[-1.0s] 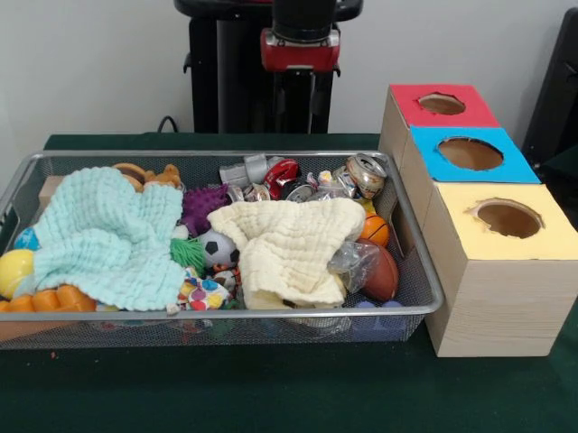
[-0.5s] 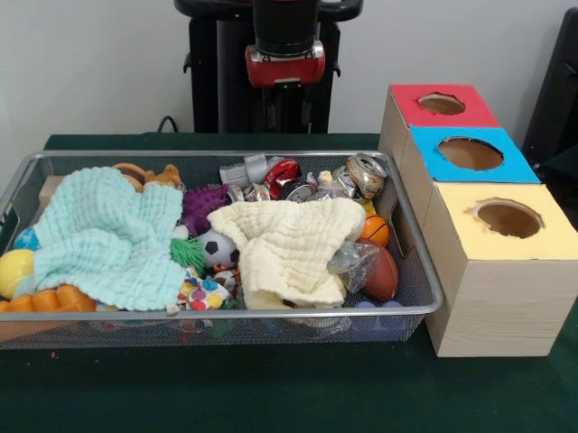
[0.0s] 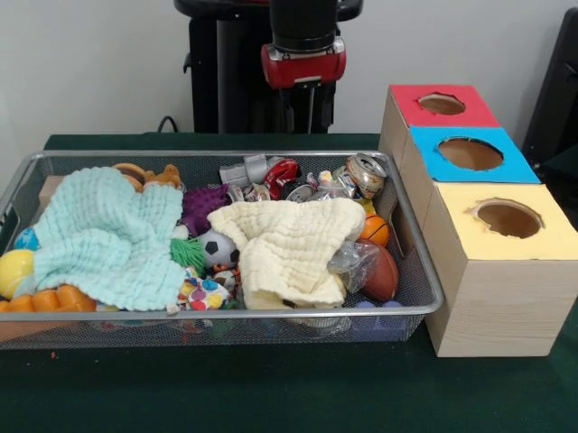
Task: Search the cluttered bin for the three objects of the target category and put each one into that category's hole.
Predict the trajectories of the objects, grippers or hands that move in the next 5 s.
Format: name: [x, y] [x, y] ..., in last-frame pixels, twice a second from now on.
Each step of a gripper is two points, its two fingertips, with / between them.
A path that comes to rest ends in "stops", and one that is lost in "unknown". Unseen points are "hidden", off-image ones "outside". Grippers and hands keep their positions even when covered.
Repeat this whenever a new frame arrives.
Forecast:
cream cloth: [289, 250] [289, 250] [289, 250] [289, 251] [286, 256] [253, 275] [241, 279] [242, 276] [260, 269] [269, 265] [269, 265]
polka-dot fabric item: [199, 294] [199, 294] [199, 294] [199, 294] [197, 294] [180, 293] [177, 293] [178, 292] [181, 291] stops
gripper: [320, 128]/[292, 132] [330, 146]/[301, 152] [314, 184]/[283, 190] [293, 227]/[261, 233] [285, 276]/[251, 283] [240, 309]/[203, 313] [208, 318]/[206, 318] [205, 317]/[205, 317] [239, 262]/[239, 262] [321, 221]/[282, 228] [309, 225]/[271, 232]

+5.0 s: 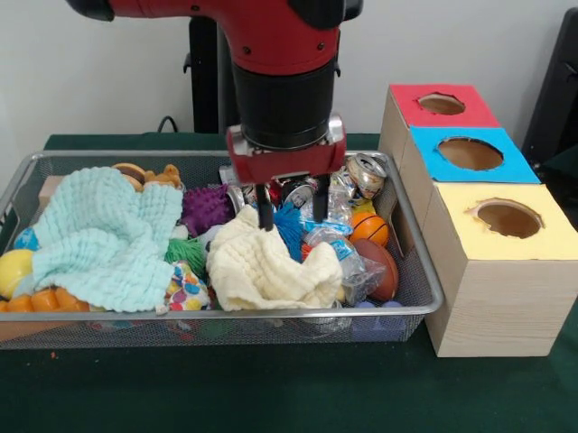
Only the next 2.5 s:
polka-dot fabric item: [182, 290] [182, 290] [184, 292] [191, 297] stops
gripper: [309, 225]/[271, 232] [208, 247]/[167, 250] [148, 273]/[107, 275] [166, 298]/[130, 300] [180, 298]/[143, 302] [193, 299]/[156, 303]

